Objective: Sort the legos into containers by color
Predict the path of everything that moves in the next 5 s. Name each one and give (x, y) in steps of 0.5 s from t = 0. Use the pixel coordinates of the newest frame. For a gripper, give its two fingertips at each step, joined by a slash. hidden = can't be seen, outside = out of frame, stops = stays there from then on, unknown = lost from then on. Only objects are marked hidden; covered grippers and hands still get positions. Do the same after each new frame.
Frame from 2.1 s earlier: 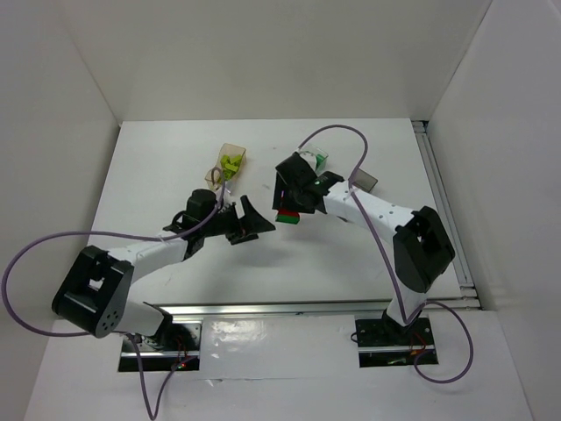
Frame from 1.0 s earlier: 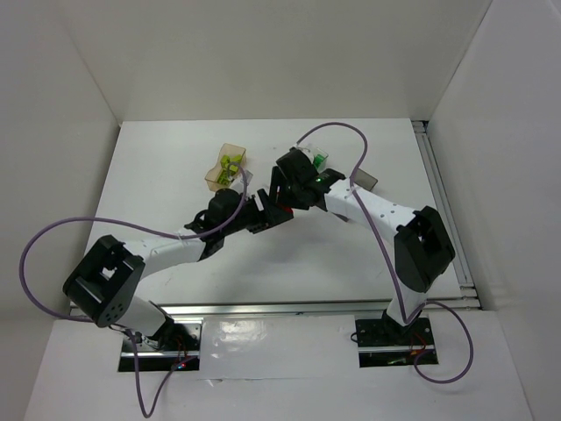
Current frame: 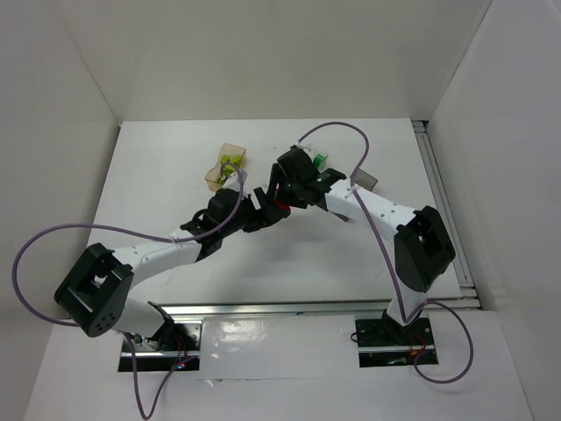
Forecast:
red lego brick: (282, 205) (278, 204) (276, 205) (277, 207) (288, 204) (320, 196) (352, 195) (356, 194) (356, 194) hidden hidden
green lego brick: hidden (277, 212) (273, 213) (273, 216) (271, 221) (273, 221) (288, 214) (288, 219) (288, 218) (292, 234) (299, 234)
red sloped lego brick: hidden hidden hidden hidden (273, 220) (276, 220) (293, 214) (292, 219) (293, 218) (295, 236) (299, 237)
robot's left gripper: (266, 217)/(283, 211) (263, 214)/(277, 209) (263, 209)/(269, 207) (266, 211)/(273, 209) (269, 216)/(276, 214) (263, 217)/(271, 215) (284, 212)/(292, 211) (284, 216)/(292, 215) (284, 208)/(292, 209) (285, 233)/(297, 233) (284, 233)/(296, 232)
robot's right gripper: (267, 199)/(287, 203) (263, 198)/(282, 203) (257, 199)/(274, 205) (264, 200)/(280, 208) (275, 200)/(291, 209) (308, 192)/(327, 200) (352, 179)/(371, 189) (351, 170)/(375, 183) (349, 167)/(367, 177) (329, 205)/(347, 211) (326, 208)/(345, 214)

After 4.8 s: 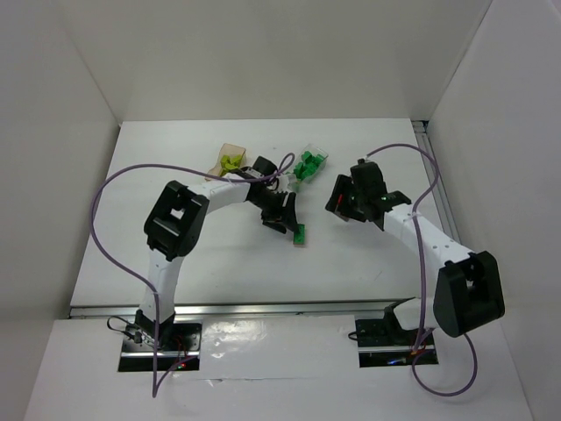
green lego brick: (299, 234) (299, 234) (299, 234) (302, 233) (299, 222) (292, 224) (291, 223) (295, 218) (308, 201) (307, 169) (304, 169)
red sloped lego brick: (299, 237) (299, 237) (299, 237) (301, 235) (293, 222) (286, 229) (286, 229) (283, 226) (271, 217) (265, 210) (261, 212)
robot's left gripper: (286, 232)/(297, 232) (269, 219)/(284, 219) (239, 204)/(254, 200) (239, 204)/(254, 201) (258, 214)/(271, 211) (278, 217)/(282, 218) (282, 218)/(282, 220) (284, 219)/(284, 220) (264, 215)/(265, 215) (256, 209)/(258, 208) (252, 210)/(255, 210)
robot's right gripper: (327, 207)/(346, 213) (303, 218)/(327, 220) (293, 231)/(314, 230) (297, 234)/(308, 234) (294, 215)/(303, 215) (285, 225)/(290, 224) (285, 224)/(288, 223) (285, 222)/(288, 220) (302, 201)/(307, 201) (304, 166)/(313, 169) (295, 157)/(317, 166)

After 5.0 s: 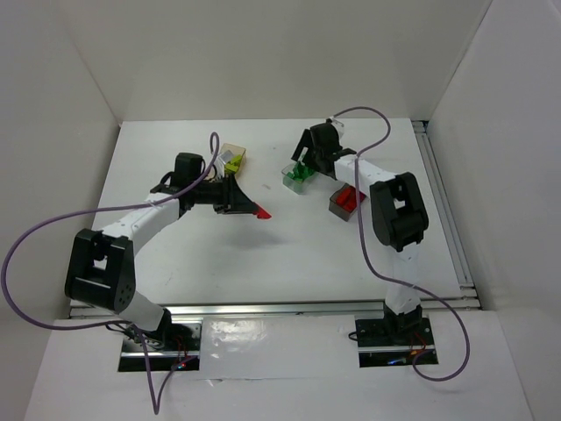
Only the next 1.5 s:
red sloped lego brick: (261, 212) (294, 198) (332, 191) (345, 196)
robot's left gripper: (252, 210)/(255, 210) (262, 199)/(266, 199) (329, 185)/(333, 186) (334, 188)/(354, 188)
robot's right gripper: (295, 157)/(317, 166) (317, 142)/(339, 152) (382, 171)/(406, 191) (407, 173)/(430, 198)

